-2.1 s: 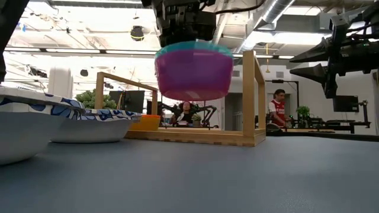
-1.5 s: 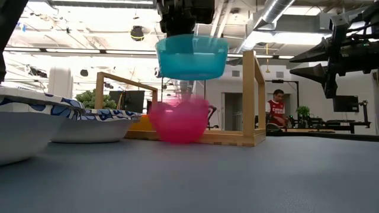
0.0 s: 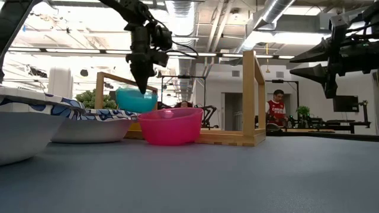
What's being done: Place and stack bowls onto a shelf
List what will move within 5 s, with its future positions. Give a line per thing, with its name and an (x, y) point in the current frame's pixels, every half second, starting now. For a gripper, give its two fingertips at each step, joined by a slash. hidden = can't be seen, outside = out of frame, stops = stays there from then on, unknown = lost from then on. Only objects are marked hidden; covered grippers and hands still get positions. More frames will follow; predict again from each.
teal plastic bowl: (136, 100) (138, 102) (139, 105) (141, 109) (141, 112) (141, 114) (140, 120) stops
robot's left gripper: (144, 93)/(144, 93) (147, 94)/(147, 94) (147, 95)/(147, 95) (148, 99)/(147, 98) (151, 96)/(149, 94) (151, 101)/(151, 101) (157, 96)/(157, 96) (186, 67)/(186, 65) (212, 35)/(212, 29) (223, 19)/(225, 12) (223, 18)/(224, 11)

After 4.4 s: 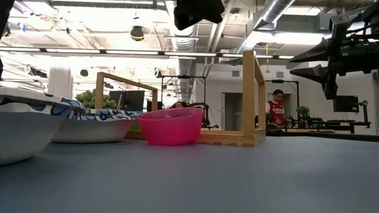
robot's left gripper: (222, 20)/(223, 14) (224, 17)/(225, 9) (214, 34)/(214, 29) (189, 89)/(189, 87) (191, 82)/(190, 79) (177, 90)/(175, 84) (177, 74)/(174, 68) (166, 78)/(165, 74) (174, 85)/(172, 82) (180, 100)/(179, 99) (179, 109)/(178, 106)

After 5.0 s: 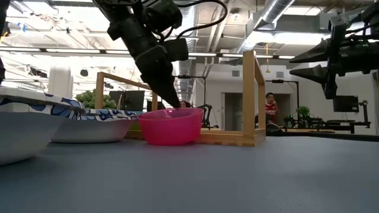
pink plastic bowl: (171, 127) (170, 127) (168, 131) (168, 131) (168, 131) (168, 131) (168, 131) (167, 131) (167, 131) (169, 127) (180, 108)
robot's left gripper: (179, 109)/(178, 106) (179, 110)/(177, 107) (179, 114)/(177, 111) (176, 115)/(174, 112) (178, 114)/(177, 112) (178, 114)/(176, 111) (177, 115)/(176, 112) (176, 115)/(175, 113) (175, 123)/(175, 120) (174, 123)/(174, 123) (185, 101)/(185, 101)

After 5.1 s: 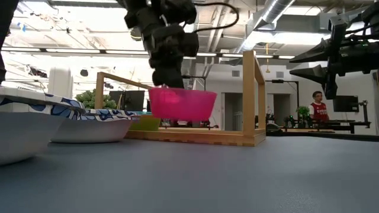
pink plastic bowl: (182, 105) (176, 74) (153, 87) (144, 89) (138, 93) (135, 98) (140, 99) (142, 104) (140, 109) (140, 109) (140, 112)
robot's left gripper: (183, 95)/(183, 95) (179, 66)/(179, 66) (155, 79)/(155, 79) (148, 81)/(148, 81) (144, 85)/(144, 85) (142, 91)/(142, 91) (149, 90)/(149, 90) (148, 97)/(148, 97) (148, 98)/(147, 98) (150, 96)/(147, 95) (154, 90)/(153, 90)

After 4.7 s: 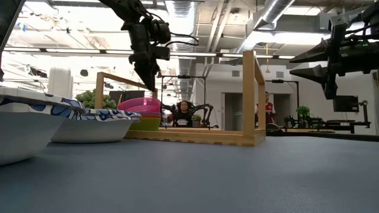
pink plastic bowl: (140, 109) (139, 114) (139, 117) stops
robot's left gripper: (153, 91)/(151, 90) (151, 95)/(151, 95) (149, 103)/(149, 103) (169, 64)/(169, 64) (142, 36)/(139, 27) (119, 59)/(115, 54) (93, 87)/(89, 85) (76, 103)/(71, 101) (100, 109)/(99, 107) (113, 106)/(115, 102) (115, 106)/(120, 102)

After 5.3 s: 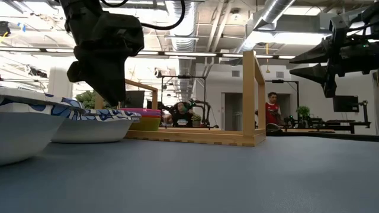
white paper bowl with blue pattern: (88, 124) (88, 124) (90, 124) (94, 124) (96, 124) (103, 124) (104, 124) (104, 124) (101, 115) (100, 100) (101, 89)
white paper bowl with blue pattern: (88, 127) (88, 127) (90, 127) (94, 128) (96, 128) (103, 128) (104, 128) (104, 128) (101, 122) (99, 117) (99, 121)
robot's left gripper: (117, 106)/(123, 102) (114, 107)/(119, 104) (108, 113)/(114, 111) (105, 122)/(110, 120) (104, 122)/(107, 120) (113, 115)/(115, 112) (113, 115)/(118, 110) (109, 116)/(110, 115) (107, 105)/(108, 105) (105, 81)/(105, 81) (113, 64)/(113, 64)

